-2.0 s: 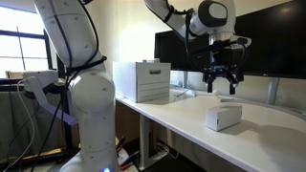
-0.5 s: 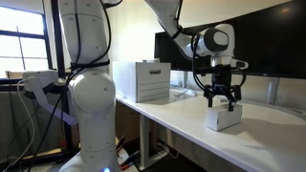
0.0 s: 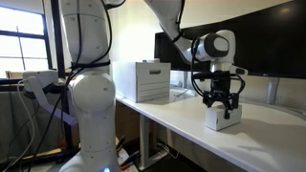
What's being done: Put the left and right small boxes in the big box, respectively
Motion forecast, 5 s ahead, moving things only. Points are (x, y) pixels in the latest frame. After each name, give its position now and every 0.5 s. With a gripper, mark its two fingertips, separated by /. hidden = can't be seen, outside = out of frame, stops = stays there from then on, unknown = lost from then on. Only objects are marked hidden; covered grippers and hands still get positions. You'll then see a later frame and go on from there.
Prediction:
small white box: (224, 118) (220, 116) (220, 107) (216, 92) (208, 81) (200, 70) (191, 59) (178, 45) (165, 32) (152, 22) (142, 21)
gripper: (227, 119)/(210, 115) (220, 122)/(209, 119) (221, 114)/(210, 112) (217, 96)/(206, 95) (212, 84)/(201, 84) (206, 75)/(196, 75) (198, 62)/(187, 63) (184, 46)/(173, 47) (172, 33)/(160, 34) (158, 26)/(147, 27) (147, 26)/(136, 26)

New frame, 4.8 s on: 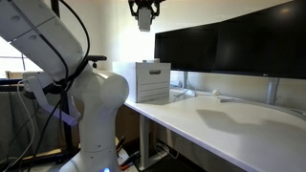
small white box: (144, 20) (138, 24) (139, 34) (140, 44) (143, 51) (148, 57) (156, 61) (165, 62) (167, 64) hidden hidden
big white storage box: (142, 81) (142, 81) (142, 81) (142, 81) (142, 81) (142, 81) (144, 81) (148, 81) (151, 80) stops
gripper: (151, 25)/(140, 26) (144, 29)/(133, 28) (145, 38)/(136, 37) (147, 48)/(140, 48) (147, 56)/(141, 56) (146, 63)/(141, 63) (162, 62)/(157, 63) (169, 62)/(162, 63) (171, 62)/(163, 63) (172, 59)/(164, 61) (174, 54)/(165, 56)

